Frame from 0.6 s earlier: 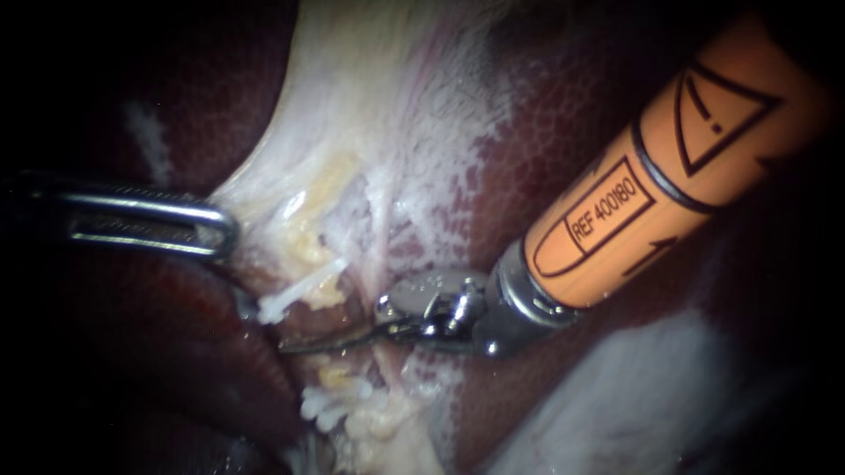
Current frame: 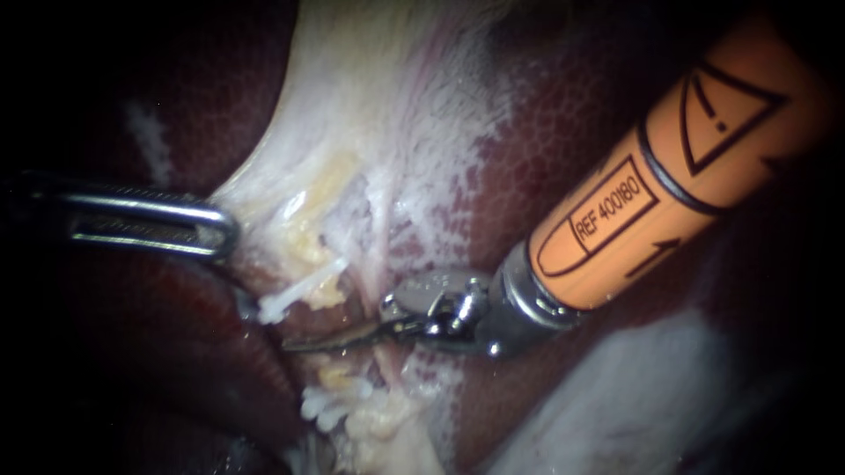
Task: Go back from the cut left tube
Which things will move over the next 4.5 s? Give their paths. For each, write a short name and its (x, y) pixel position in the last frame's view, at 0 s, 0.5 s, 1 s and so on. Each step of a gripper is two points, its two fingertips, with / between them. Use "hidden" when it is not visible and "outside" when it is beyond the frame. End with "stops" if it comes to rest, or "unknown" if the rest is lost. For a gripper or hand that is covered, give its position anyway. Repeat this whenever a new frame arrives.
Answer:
pale gallbladder: (346, 132) (346, 132) (347, 132) (347, 132) (347, 132) (347, 132) (347, 132) (354, 134) (366, 138) (376, 140)
white surgical clip: (300, 292) (301, 292) (302, 292) (304, 292) (304, 292) (304, 292) (304, 292) (320, 292) (356, 295) (379, 298)
left gripper: (235, 230)/(231, 247) (237, 230)/(233, 248) (239, 231)/(235, 249) (240, 232)/(236, 251) (242, 232)/(238, 251) (242, 232)/(238, 251) (242, 232)/(238, 251) (257, 238)/(253, 258) (294, 251)/(289, 272) (321, 257)/(316, 278)
right gripper: (283, 346)/(284, 350) (322, 336)/(331, 356) (362, 326)/(379, 362) (401, 317)/(426, 368) (462, 265)/(485, 343) (487, 240)/(502, 327) (488, 236)/(504, 326) (493, 232)/(509, 322) (502, 233)/(518, 320) (507, 230)/(523, 317)

